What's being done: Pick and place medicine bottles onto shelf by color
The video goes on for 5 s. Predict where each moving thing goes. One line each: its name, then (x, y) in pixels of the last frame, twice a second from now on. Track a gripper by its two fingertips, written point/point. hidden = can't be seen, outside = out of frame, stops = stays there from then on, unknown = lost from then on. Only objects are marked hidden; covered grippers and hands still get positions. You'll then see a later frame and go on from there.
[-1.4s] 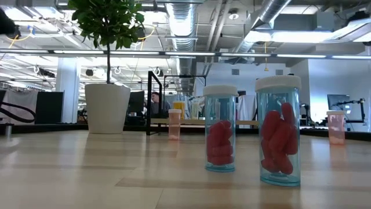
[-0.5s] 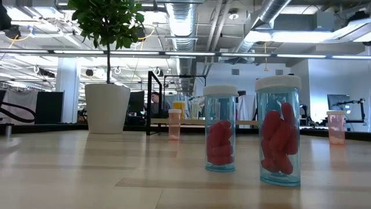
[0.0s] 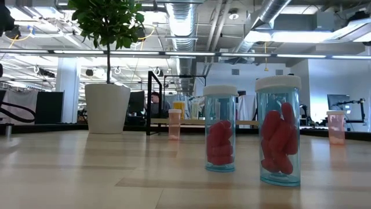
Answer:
pale green pill bottle: hidden hidden hidden (77, 95) (132, 86) (186, 78) (182, 88) (180, 96) (180, 103) (179, 108) (178, 108)
robot's left gripper: outside outside (2, 98)/outside (79, 97)/(75, 98) (150, 69)/(152, 66) (185, 79)/(186, 78) (179, 86)/(182, 85) (177, 95)/(180, 95) (181, 102)/(183, 102) (181, 111)/(183, 111) (178, 111)/(180, 111)
robot's right gripper: outside outside/(264, 1) outside/(260, 4) (255, 13)/(255, 18) (261, 23)/(262, 25) (266, 33)/(269, 33) (269, 36)/(273, 36) (259, 32)/(263, 33) (247, 26)/(251, 27) (243, 21)/(247, 23) (241, 18)/(244, 20)

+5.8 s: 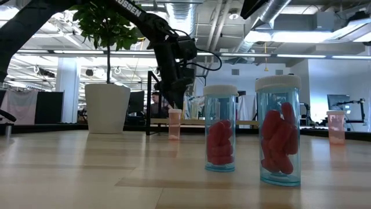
pale green pill bottle: (195, 110) (194, 104) (189, 109) (184, 113) (181, 116) stops
orange pill bottle: (179, 110) (179, 102) (177, 105) (176, 108) stops
robot's left gripper: (176, 110)/(181, 110) (179, 99)/(184, 99) (183, 103)/(189, 103) (203, 83)/(209, 82) (200, 65)/(206, 62) (159, 56)/(162, 55) (178, 68)/(183, 66) (170, 58)/(173, 58) (136, 60)/(136, 60) (112, 64)/(113, 63) (112, 67)/(116, 66)
robot's right gripper: (239, 16)/(242, 19) (239, 16)/(242, 18) (239, 16)/(242, 18) (239, 16)/(242, 18) (239, 16)/(242, 18) (239, 16)/(242, 18) (226, 7)/(231, 11) (221, 1)/(226, 6) (215, 3)/(222, 11) (200, 44)/(207, 47) (197, 80)/(197, 78)

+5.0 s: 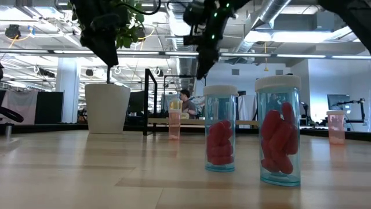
pale green pill bottle: (180, 116) (180, 116) (180, 116) (180, 116) (180, 116) (180, 116) (180, 116) (180, 116) (182, 114) (189, 108) (196, 98)
blue bottle with red pills: (279, 131) (279, 131) (279, 131) (279, 131) (279, 131) (279, 131) (283, 131) (288, 131) (294, 131) stops
robot's right gripper: (197, 80)/(197, 78) (191, 93)/(191, 92) (183, 89)/(184, 89) (188, 110)/(190, 109) (186, 105)/(186, 107) (185, 112)/(186, 114) (182, 117)/(183, 119) (182, 118)/(183, 121) (187, 119)/(188, 121) (193, 109)/(193, 111) (201, 99)/(201, 100)

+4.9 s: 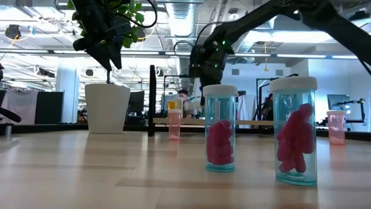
pale green pill bottle: (195, 106) (201, 67) (199, 47) (189, 42) (182, 37) (179, 32) (175, 26) (173, 23) (173, 23) (145, 55) (106, 82)
robot's left gripper: (111, 71)/(119, 70) (118, 69)/(126, 67) (143, 56)/(147, 53) (163, 35)/(164, 31) (170, 22)/(172, 17) (169, 25)/(172, 17) (169, 24)/(172, 17) (170, 22)/(171, 19) (170, 23)/(171, 20) (159, 52)/(161, 46) (79, 88)/(82, 85)
robot's right gripper: (201, 105)/(200, 106) (205, 67)/(205, 70) (204, 46)/(204, 51) (196, 42)/(196, 46) (183, 35)/(184, 39) (180, 26)/(181, 30) (179, 22)/(180, 27) (180, 23)/(181, 27) (205, 14)/(206, 23) (217, 16)/(219, 27) (222, 13)/(224, 25)

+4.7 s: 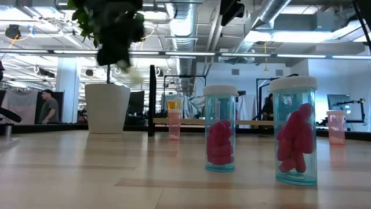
pale green pill bottle: (130, 71) (89, 90) (48, 109) (26, 121) (31, 121) (35, 121) stops
robot's left gripper: (126, 73)/(128, 68) (57, 98)/(59, 95) (22, 112)/(27, 112) (23, 120)/(28, 121) (20, 120)/(30, 120) (38, 104)/(47, 104) (56, 103)/(64, 104) (112, 68)/(118, 64) (114, 53)/(118, 50) (96, 38)/(104, 33) (103, 19)/(112, 9)
robot's right gripper: (222, 14)/(223, 26) (223, 13)/(224, 25) (223, 15)/(223, 26) (223, 15)/(223, 26) (223, 15)/(223, 26) (223, 15)/(224, 26) (222, 14)/(224, 26) (212, 16)/(215, 28) (212, 27)/(213, 36) (208, 54)/(206, 61) (229, 74)/(225, 83)

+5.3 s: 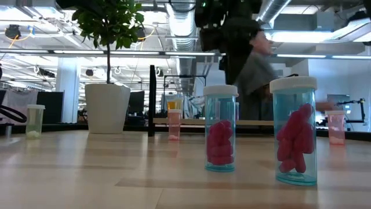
pink pill bottle: (174, 124) (174, 124) (174, 124) (174, 124) (173, 124) (173, 124) (173, 124) (173, 124) (178, 120) (192, 109) (198, 99)
robot's right gripper: (233, 81)/(229, 89) (196, 72)/(200, 82) (182, 102)/(189, 108) (173, 102)/(179, 106) (166, 111)/(173, 114) (164, 110)/(171, 113) (166, 114)/(173, 117) (167, 114)/(171, 116) (172, 109)/(177, 112) (186, 93)/(189, 95) (191, 88)/(194, 90)

